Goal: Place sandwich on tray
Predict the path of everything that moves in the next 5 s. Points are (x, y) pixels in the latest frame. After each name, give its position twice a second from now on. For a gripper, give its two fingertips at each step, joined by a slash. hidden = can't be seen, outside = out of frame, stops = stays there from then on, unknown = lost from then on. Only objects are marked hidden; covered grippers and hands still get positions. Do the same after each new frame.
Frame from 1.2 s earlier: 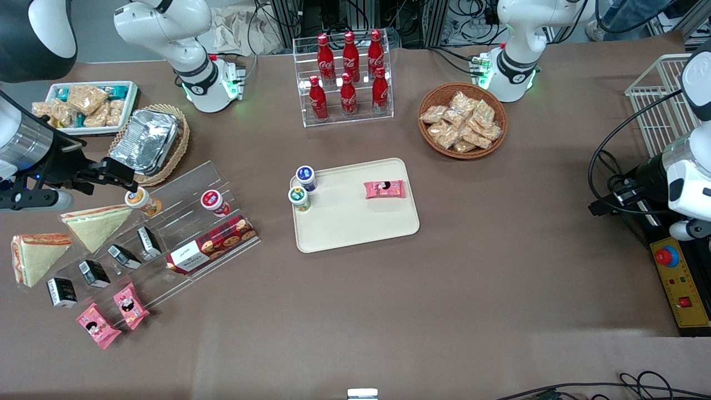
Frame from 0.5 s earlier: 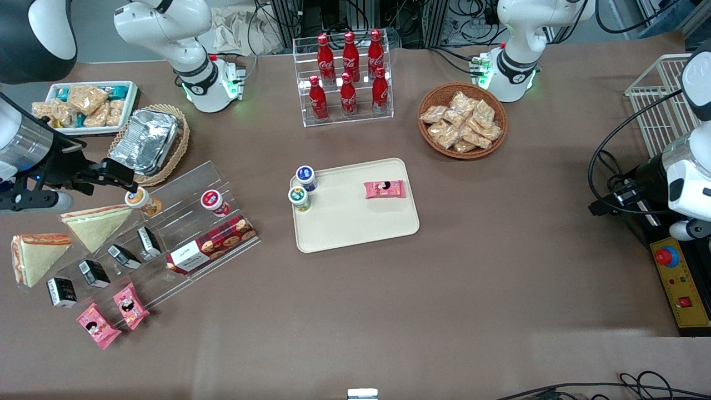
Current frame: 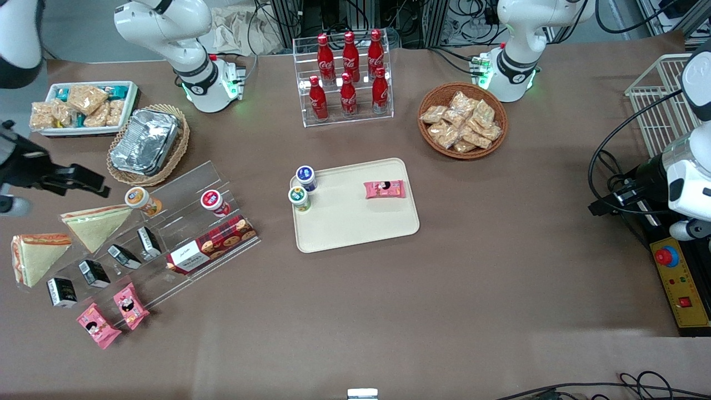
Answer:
wrapped triangular sandwich: (36, 256) (36, 256) (36, 256) (36, 256) (36, 256) (36, 256) (34, 253) (25, 247) (41, 230) (107, 219) (194, 213)
gripper: (69, 192)/(108, 193) (17, 203)/(53, 212) outside/(19, 227) outside/(16, 241) (7, 235)/(29, 253) (25, 240)/(42, 254) (31, 245)/(40, 252) (20, 239)/(26, 243) (26, 223)/(32, 227) (97, 210)/(102, 217) (192, 207)/(195, 215)

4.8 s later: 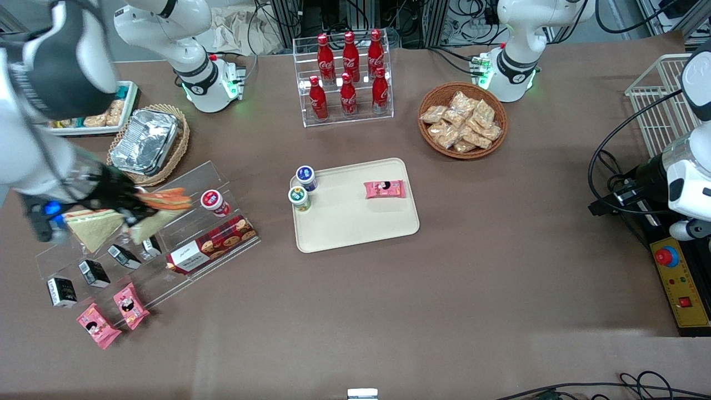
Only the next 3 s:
wrapped triangular sandwich: (154, 211) (264, 217) (320, 221) (350, 221) stops
gripper: (151, 205)/(155, 213) (263, 210)/(266, 218) (336, 222)/(338, 229) (358, 212)/(360, 218) (358, 216)/(360, 225) (354, 211)/(362, 236) (339, 210)/(352, 237)

